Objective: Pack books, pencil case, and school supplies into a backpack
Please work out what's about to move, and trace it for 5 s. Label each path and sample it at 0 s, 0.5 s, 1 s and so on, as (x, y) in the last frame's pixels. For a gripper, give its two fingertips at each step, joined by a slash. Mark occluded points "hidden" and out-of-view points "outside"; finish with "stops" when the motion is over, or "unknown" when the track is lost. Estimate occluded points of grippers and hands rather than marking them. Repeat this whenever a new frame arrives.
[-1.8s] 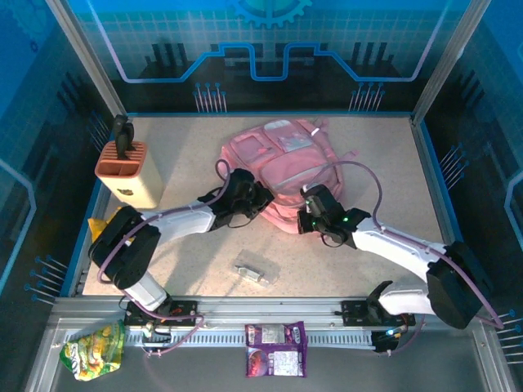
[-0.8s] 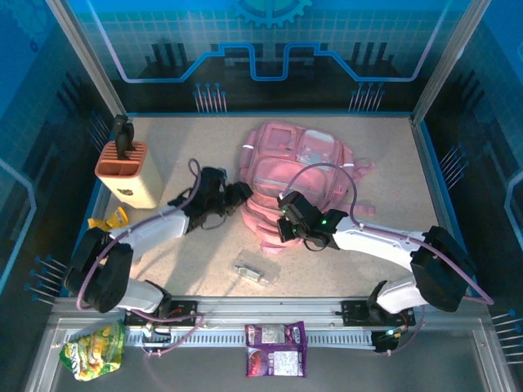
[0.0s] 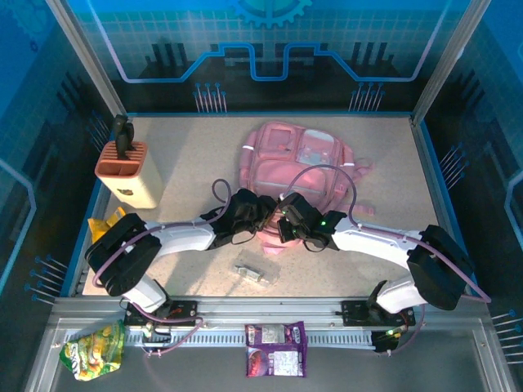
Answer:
pink backpack: (293, 179) (293, 179) (289, 179) (290, 180) (292, 180) (294, 180) (291, 182) (288, 184) (287, 184) (285, 184) (282, 184)
robot's left gripper: (269, 210)/(275, 200) (267, 208)/(270, 203) (247, 190)/(247, 190) (238, 174)/(239, 172) (240, 199)/(247, 190) (256, 198)/(256, 198) (242, 191)/(242, 191) (230, 194)/(242, 186) (239, 199)/(266, 190) (243, 198)/(272, 191) (251, 201)/(281, 198)
robot's right gripper: (282, 222)/(282, 222) (281, 222)/(282, 222) (305, 217)/(305, 217) (288, 218)/(289, 218) (284, 221)/(284, 221) (287, 220)/(288, 220) (311, 212)/(312, 212) (304, 206)/(317, 207) (290, 187)/(301, 190) (290, 185)/(294, 187) (291, 183)/(291, 183)

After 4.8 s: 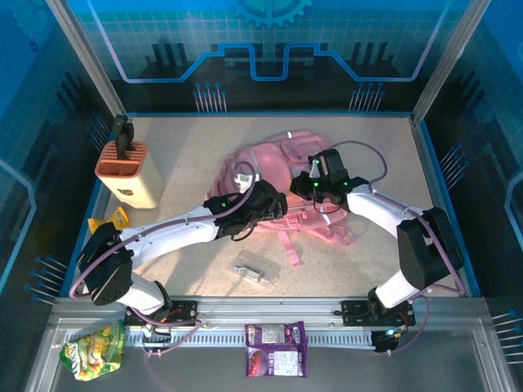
robot's left gripper: (248, 201)/(278, 196) (251, 206)/(282, 202) (247, 204)/(276, 197) (241, 203)/(264, 196) (247, 195)/(263, 193) (258, 196)/(260, 196) (254, 192)/(255, 192) (284, 200)/(285, 200) (288, 201)/(288, 201) (289, 203)/(289, 203) (267, 195)/(268, 195)
robot's right gripper: (291, 185)/(291, 185) (288, 183)/(289, 183) (285, 183)/(286, 183) (284, 183)/(284, 183) (283, 181)/(284, 181) (284, 182)/(284, 183) (288, 178)/(288, 178) (301, 157)/(307, 162) (295, 186)/(302, 195) (291, 188)/(292, 190) (302, 188)/(302, 188)

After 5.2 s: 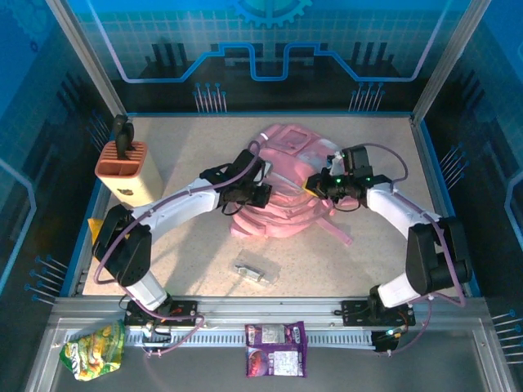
robot's left gripper: (264, 192)/(264, 193) (299, 207)/(299, 207) (304, 207)/(304, 207) (300, 206)/(300, 206) (261, 198)/(261, 198) (251, 187)/(251, 187) (234, 198)/(250, 199) (214, 208)/(239, 205) (203, 220)/(227, 213) stops
robot's right gripper: (305, 184)/(306, 185) (318, 162)/(326, 168) (312, 188)/(319, 198) (310, 190)/(311, 190) (318, 177)/(318, 177) (314, 175)/(315, 176) (307, 180)/(319, 185) (266, 245)/(284, 231) (256, 284)/(270, 263) (256, 287)/(267, 269) (257, 283)/(264, 270)

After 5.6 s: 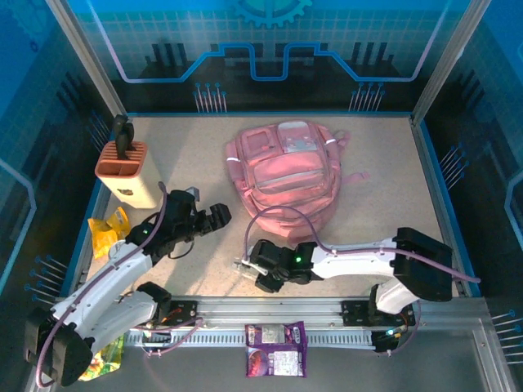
small clear plastic case: (254, 271) (285, 245) (316, 219) (321, 213) (320, 207) (316, 195) (310, 185) (307, 181) (303, 183) hidden hidden
robot's left gripper: (199, 219)/(224, 209) (216, 193)/(244, 194) (255, 180)/(278, 196) (268, 172)/(284, 188) (278, 164)/(280, 166) (283, 170)/(284, 170) (294, 176)/(295, 176) (291, 178)/(292, 178) (292, 177)/(293, 177) (292, 178)/(297, 177) (273, 184)/(288, 180)
robot's right gripper: (258, 279)/(264, 268) (286, 247)/(295, 240) (321, 228)/(331, 226) (322, 224)/(332, 223) (321, 223)/(331, 223) (318, 201)/(327, 201) (306, 188)/(319, 190) (296, 188)/(308, 193) (295, 191)/(301, 195) (298, 192)/(308, 196) (311, 204)/(328, 206)

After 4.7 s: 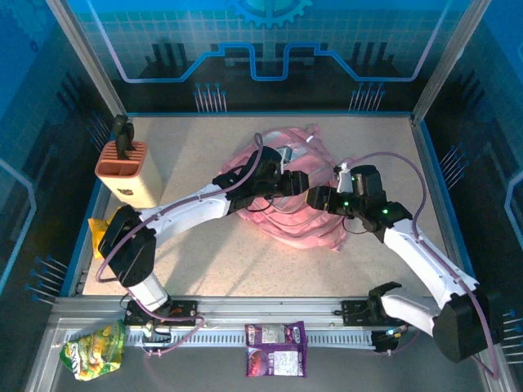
pink backpack: (289, 186) (289, 186) (290, 186) (290, 186) (296, 187) (301, 188) stops
robot's left gripper: (295, 179)/(307, 177) (260, 186)/(275, 180) (266, 189)/(278, 182) (265, 195)/(275, 189) (295, 200)/(297, 199) stops
robot's right gripper: (308, 192)/(321, 196) (304, 211)/(323, 212) (297, 218)/(314, 218) (291, 223)/(309, 223) (299, 218)/(313, 221) (304, 219)/(316, 224) (302, 215)/(313, 220) (310, 216)/(317, 218) (309, 216)/(315, 218) (312, 216)/(317, 217) (311, 217)/(313, 217)

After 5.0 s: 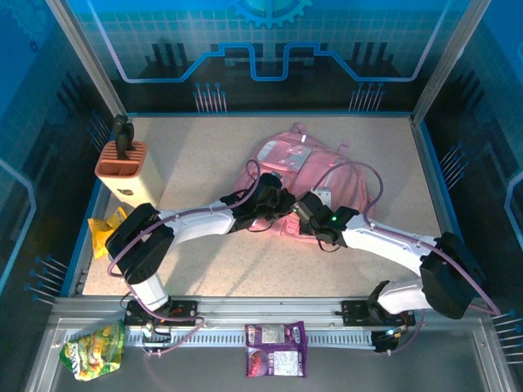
pink backpack: (304, 189) (297, 186) (292, 184) (288, 182) (287, 181) (287, 181) (285, 182) (280, 185) (279, 188) (283, 190) (283, 190)
robot's left gripper: (294, 200)/(296, 199) (278, 192)/(278, 192) (259, 186)/(266, 183) (283, 204)/(292, 197) (282, 209)/(289, 199) (277, 212)/(284, 199) (280, 203)/(280, 203) (259, 195)/(259, 194) (236, 182)/(236, 181) (225, 197)/(236, 186) (260, 209)/(271, 196)
robot's right gripper: (311, 217)/(313, 218) (314, 216)/(315, 216) (304, 215)/(305, 215) (302, 216)/(303, 216) (302, 216)/(302, 216) (301, 216)/(301, 216) (306, 213)/(307, 213) (316, 192)/(317, 192) (297, 211)/(297, 211) (289, 219)/(290, 219) (290, 218)/(291, 218)

